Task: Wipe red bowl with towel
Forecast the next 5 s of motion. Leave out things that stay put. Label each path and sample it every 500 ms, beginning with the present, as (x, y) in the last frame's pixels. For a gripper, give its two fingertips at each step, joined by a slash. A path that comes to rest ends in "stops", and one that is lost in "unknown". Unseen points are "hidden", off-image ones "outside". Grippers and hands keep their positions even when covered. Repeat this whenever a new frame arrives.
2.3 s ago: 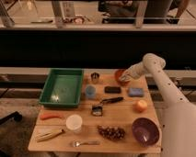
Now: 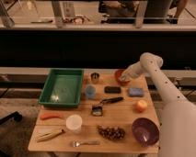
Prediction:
light blue towel: (123, 78) (122, 78) (123, 78) (122, 79) (123, 78) (123, 78) (124, 76) (122, 75) (121, 74) stops
robot's right gripper: (123, 76)/(123, 76) (123, 76)/(123, 75) (123, 76)/(123, 76) (123, 77)/(122, 76) (124, 77)/(123, 76) (124, 76)/(124, 75) (124, 75)/(124, 74) (122, 73)/(121, 72) (118, 71)/(117, 70) (115, 71)/(115, 70) (118, 73)/(117, 72)

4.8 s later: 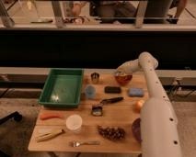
light blue towel: (120, 74) (121, 76) (121, 77) (121, 77) (122, 76) (122, 75) (121, 74) (121, 75) (121, 76) (122, 77) (123, 78)
robot's right gripper: (117, 72)/(116, 71) (119, 74)/(118, 73) (119, 76)/(119, 75) (123, 76)/(123, 75) (124, 75)/(123, 74) (121, 73)/(121, 73) (118, 73)/(118, 72) (118, 74)/(117, 73) (119, 75)/(119, 74) (122, 76)/(121, 75) (124, 76)/(123, 75)

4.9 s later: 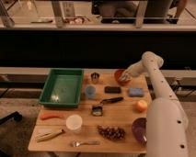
light blue towel: (123, 78) (123, 76) (122, 75) (121, 74) (120, 74) (121, 75) (122, 80) (122, 78) (122, 76) (123, 75) (126, 76)
robot's right gripper: (124, 76)/(123, 75) (123, 76)/(123, 75) (122, 74)/(121, 73) (119, 73)/(119, 72) (118, 73)/(118, 72) (119, 75)/(119, 74) (120, 79)/(119, 78) (122, 77)/(120, 74) (121, 74)/(120, 73) (123, 74)/(121, 71) (130, 80)/(122, 68)

